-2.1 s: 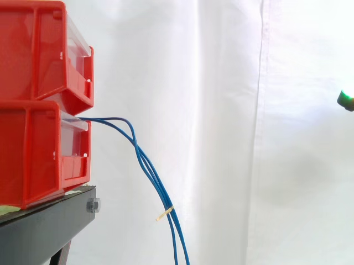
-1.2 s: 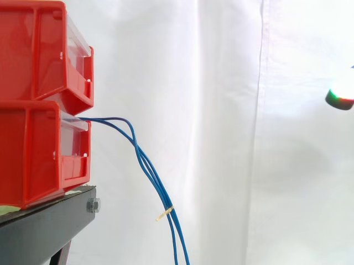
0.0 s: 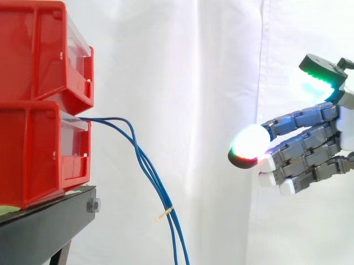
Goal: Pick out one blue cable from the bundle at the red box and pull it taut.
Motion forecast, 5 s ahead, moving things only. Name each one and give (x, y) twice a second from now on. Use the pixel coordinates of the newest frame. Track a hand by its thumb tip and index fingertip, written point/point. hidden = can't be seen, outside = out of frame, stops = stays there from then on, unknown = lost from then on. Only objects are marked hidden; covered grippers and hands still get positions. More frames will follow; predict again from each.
five-fingered robot hand: (301, 88)/(241, 149) (267, 112)/(208, 171) (243, 134)/(188, 194) (218, 147)/(157, 211) (212, 162)/(147, 225) (208, 159)/(139, 215) (206, 161)/(135, 214) (204, 167)/(133, 218) (202, 174)/(134, 221) (196, 183)/(143, 219) (194, 184)/(145, 217)

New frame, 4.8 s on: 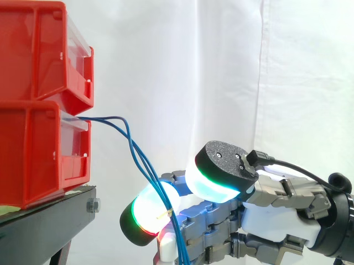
blue cable bundle: (148, 168) (147, 168) (147, 168) (146, 168) (146, 167) (147, 167) (141, 169) (139, 170) (139, 169) (134, 172) (131, 173)
five-fingered robot hand: (195, 185)/(146, 219) (193, 182)/(144, 215) (189, 213)/(141, 246) (188, 190)/(134, 225) (186, 187)/(131, 215) (185, 191)/(131, 215) (187, 189)/(123, 221) (181, 188)/(118, 219) (180, 194)/(116, 222) (181, 212)/(111, 238) (165, 225)/(106, 241)

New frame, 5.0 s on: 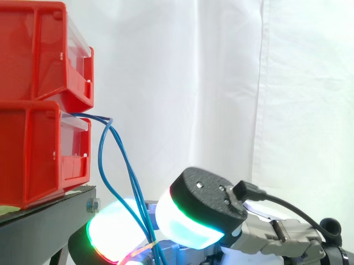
blue cable bundle: (131, 173) (135, 172) (141, 170) (149, 166) (157, 162) (164, 160) (169, 160) (169, 161) (169, 163) (179, 160) (187, 147)
five-fingered robot hand: (165, 225)/(106, 241) (183, 201)/(112, 238) (186, 195)/(123, 232) (178, 201)/(136, 223) (179, 195)/(147, 211) (184, 183)/(156, 201) (189, 172)/(163, 195) (188, 174)/(164, 198) (188, 177)/(164, 200) (207, 185)/(184, 199) (216, 170)/(191, 178)

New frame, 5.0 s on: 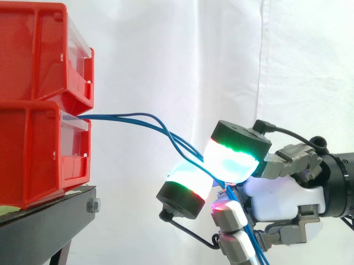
blue cable bundle: (187, 147) (190, 145) (191, 146) (191, 146) (195, 141) (194, 141) (193, 142) (191, 144) (195, 141) (196, 137) (197, 137)
five-fingered robot hand: (216, 170)/(191, 178) (222, 171)/(196, 171) (224, 173)/(197, 172) (230, 184)/(201, 175) (236, 192)/(205, 164) (230, 181)/(201, 165) (222, 165)/(197, 168) (214, 149)/(192, 172) (205, 133)/(191, 161) (199, 126)/(190, 155) (202, 133)/(190, 155)

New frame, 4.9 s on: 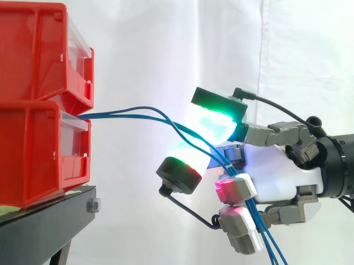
blue cable bundle: (197, 137) (196, 136) (195, 137) (195, 138) (196, 139) (196, 140) (195, 143) (194, 145) (195, 144) (193, 143) (187, 144)
five-fingered robot hand: (202, 134)/(190, 155) (204, 132)/(189, 155) (206, 134)/(190, 157) (209, 138)/(193, 159) (208, 137)/(192, 161) (211, 140)/(192, 163) (215, 147)/(195, 165) (220, 153)/(197, 167) (227, 158)/(197, 162) (233, 168)/(200, 155) (239, 176)/(196, 155)

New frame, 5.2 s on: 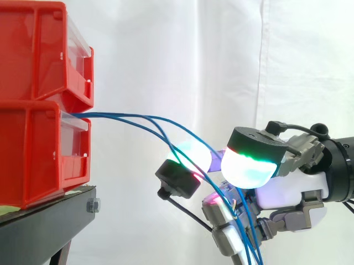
blue cable bundle: (184, 145) (186, 145) (187, 144) (188, 144) (187, 144) (184, 149) (186, 152) (187, 153) (188, 153) (190, 152) (193, 148)
five-fingered robot hand: (240, 178)/(191, 157) (228, 164)/(190, 160) (216, 150)/(188, 163) (208, 141)/(187, 165) (211, 146)/(187, 164) (213, 147)/(191, 163) (221, 150)/(202, 168) (224, 147)/(207, 171) (225, 147)/(209, 171) (228, 149)/(211, 167) (233, 138)/(216, 156)

